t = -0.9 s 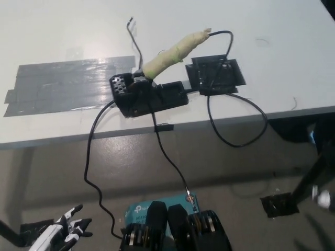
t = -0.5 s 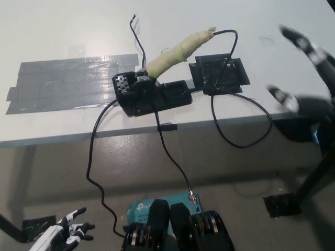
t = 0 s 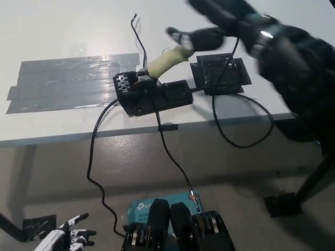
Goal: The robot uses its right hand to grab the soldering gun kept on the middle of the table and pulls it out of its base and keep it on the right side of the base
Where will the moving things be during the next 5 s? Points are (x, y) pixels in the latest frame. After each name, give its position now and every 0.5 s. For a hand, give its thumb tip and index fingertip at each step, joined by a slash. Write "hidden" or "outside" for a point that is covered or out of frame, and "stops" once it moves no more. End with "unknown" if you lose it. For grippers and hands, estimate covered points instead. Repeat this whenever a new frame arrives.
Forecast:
soldering iron with yellow taped handle: (176, 54) (176, 54) (176, 54) (176, 54) (176, 54) (176, 54) (176, 54) (176, 54) (176, 54) (180, 59) (180, 62)
left hand: (88, 215)/(96, 233) (96, 221)/(103, 239) (102, 225)/(107, 243) (95, 230)/(107, 244) (85, 238)/(108, 246) (85, 242)/(108, 250) outside outside outside outside outside
right hand: (167, 30)/(175, 0) (169, 41)/(154, 13) (171, 49)/(145, 26) (174, 49)/(154, 32) (180, 47)/(164, 32) (184, 74)/(159, 45) (187, 78)/(165, 53) (192, 71)/(170, 46) (192, 68)/(170, 41) (191, 64)/(178, 55) (192, 66)/(178, 60)

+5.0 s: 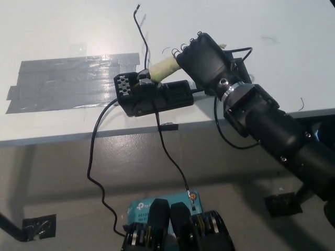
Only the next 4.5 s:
soldering iron with yellow taped handle: (180, 62) (196, 49) (216, 29) (231, 13) (240, 53) (239, 83) (234, 93) stops
right hand: (192, 66)/(178, 60) (210, 54)/(196, 47) (233, 33)/(219, 26) (248, 19)/(236, 9) (257, 58)/(245, 50) (252, 91)/(244, 74) (249, 107)/(242, 75) (257, 107)/(247, 61) (264, 93)/(254, 39) (290, 136)/(286, 81)

